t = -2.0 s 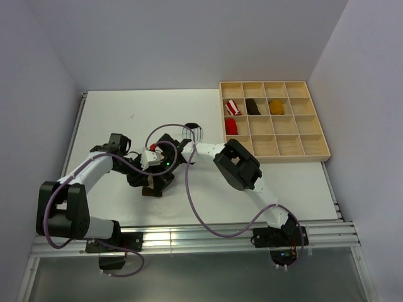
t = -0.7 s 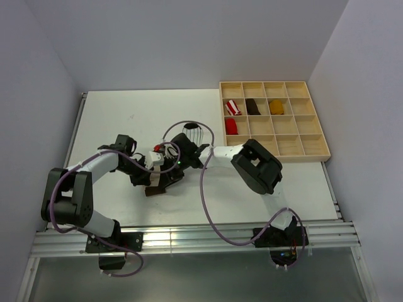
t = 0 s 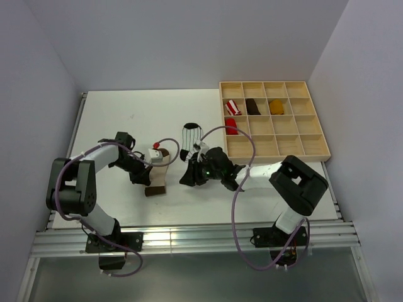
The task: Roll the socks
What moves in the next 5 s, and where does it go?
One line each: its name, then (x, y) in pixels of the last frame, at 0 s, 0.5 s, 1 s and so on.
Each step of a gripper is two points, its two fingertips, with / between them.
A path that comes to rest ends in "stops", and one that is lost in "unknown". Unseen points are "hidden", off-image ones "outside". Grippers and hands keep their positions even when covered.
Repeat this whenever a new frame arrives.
beige and brown sock: (159, 173) (158, 174) (159, 175) (158, 177) (159, 178) (161, 180) (159, 182) (158, 181) stops
robot's left gripper: (150, 184)/(150, 184) (149, 185)/(149, 185) (151, 190)/(151, 190) (151, 192)/(151, 192) (151, 193)/(151, 193) (155, 179)/(155, 179) (143, 152)/(143, 152) (132, 147)/(134, 149) (142, 172)/(143, 178) (146, 183)/(147, 189) (150, 184)/(151, 190)
robot's right gripper: (180, 181)/(184, 179) (159, 193)/(164, 186) (157, 202)/(161, 192) (157, 203)/(160, 193) (156, 198)/(156, 198) (156, 202)/(156, 201) (155, 200)/(155, 200) (152, 197)/(153, 197) stops

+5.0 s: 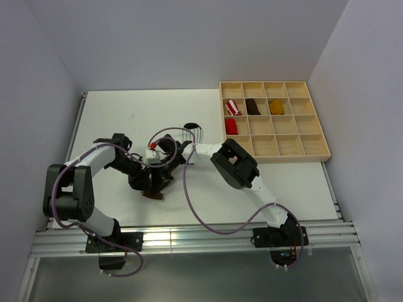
beige and brown sock: (157, 179) (157, 177) (158, 175) (159, 173) (159, 172) stops
robot's left gripper: (150, 184)/(151, 190) (151, 190)/(151, 190) (151, 188)/(151, 188) (151, 184)/(151, 184) stops
robot's right gripper: (152, 194)/(152, 194) (153, 194)/(154, 194) (161, 180)/(163, 180) (163, 173)/(165, 174) (168, 169)/(171, 169) (177, 165)/(182, 163) (156, 191)/(161, 181) (159, 192)/(162, 181) (156, 191)/(159, 181) (153, 192)/(156, 181) (154, 185)/(155, 183)

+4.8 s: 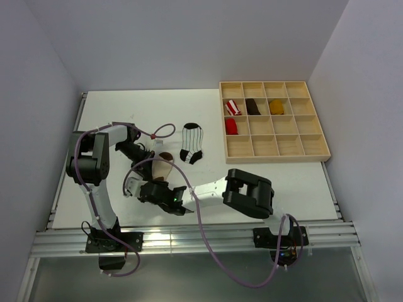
robot's left gripper: (152, 181)/(152, 181) (152, 181)/(152, 181) (151, 180)/(152, 180) (152, 173)/(152, 173) (144, 157)/(145, 157) (138, 147)/(142, 148) (141, 160)/(145, 164) (151, 165)/(154, 170) (155, 169)/(155, 169) (156, 168)/(156, 168) (158, 168)/(158, 168)
robot's right gripper: (153, 188)/(155, 182) (154, 184)/(155, 182) (155, 182)/(156, 181) (158, 177)/(159, 176) (160, 174)/(160, 174) (159, 174)/(160, 173) (159, 174)/(160, 174) (159, 174)/(159, 174) (159, 174)/(160, 174) (162, 172)/(165, 171) (168, 170)/(172, 168)

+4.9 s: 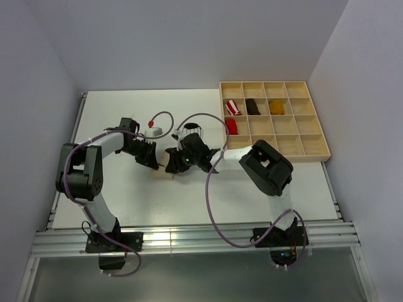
beige and brown sock: (164, 164) (164, 161) (164, 160) (164, 160) (165, 160) (165, 161) (165, 162) (163, 164) (158, 166) (157, 168) (157, 169)
robot's left gripper: (158, 168)/(158, 168) (157, 167)/(157, 167) (156, 165)/(156, 165) (157, 165)/(157, 165) (158, 167)/(158, 167) (159, 168)/(159, 168) (161, 168)/(162, 168) (159, 152)/(162, 153) (149, 145)/(152, 146) (146, 153)/(150, 157) (147, 158)/(152, 166)
robot's right gripper: (167, 170)/(171, 169) (174, 170)/(178, 168) (183, 173)/(188, 171) (165, 182)/(171, 174) (162, 180)/(167, 171) (162, 178)/(167, 170) (167, 172)/(168, 171) (166, 175)/(166, 174) (161, 175)/(161, 175) stops

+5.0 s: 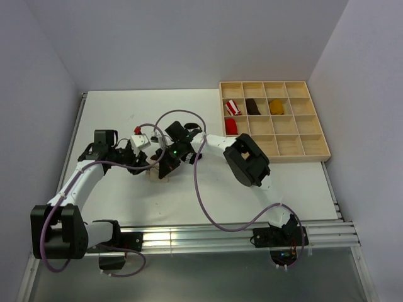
beige and brown sock: (157, 169) (158, 169) (158, 169) (159, 168) (160, 166) (160, 168) (159, 171) (157, 176) stops
robot's left gripper: (147, 158)/(151, 166) (154, 166)/(157, 174) (155, 170)/(156, 173) (156, 171)/(156, 171) (157, 169)/(157, 169) (157, 170)/(157, 170) (156, 179)/(156, 179) (155, 182)/(155, 182) (154, 183)/(154, 183) (153, 183)/(154, 183) (153, 178)/(155, 177)
robot's right gripper: (160, 178)/(160, 178) (160, 178)/(160, 178) (160, 178)/(160, 178) (160, 178)/(162, 177) (172, 174)/(176, 172) (169, 173)/(174, 168) (157, 187)/(162, 177) (157, 191)/(160, 180) (155, 191)/(158, 181) (155, 189)/(157, 184) (156, 186)/(157, 182)

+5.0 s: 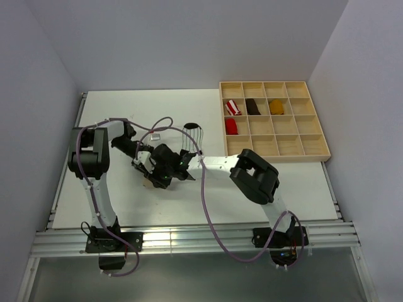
robot's left gripper: (153, 176)/(155, 176) (147, 160)/(150, 160) (129, 146)/(131, 146) (135, 152)/(140, 158) (147, 169)/(150, 178) (149, 171)/(152, 178) (150, 174)/(151, 177) (152, 174)/(153, 176) (158, 174)/(159, 175) (151, 171)/(152, 172) (152, 171)/(153, 171)
robot's right gripper: (156, 186)/(157, 182) (153, 184)/(154, 181) (153, 183)/(155, 180) (154, 181)/(155, 179) (154, 181)/(155, 179) (154, 181)/(155, 179) (154, 181)/(155, 180) (155, 181)/(157, 179) (159, 179)/(164, 177) (167, 166)/(173, 165) (178, 164)/(185, 160)

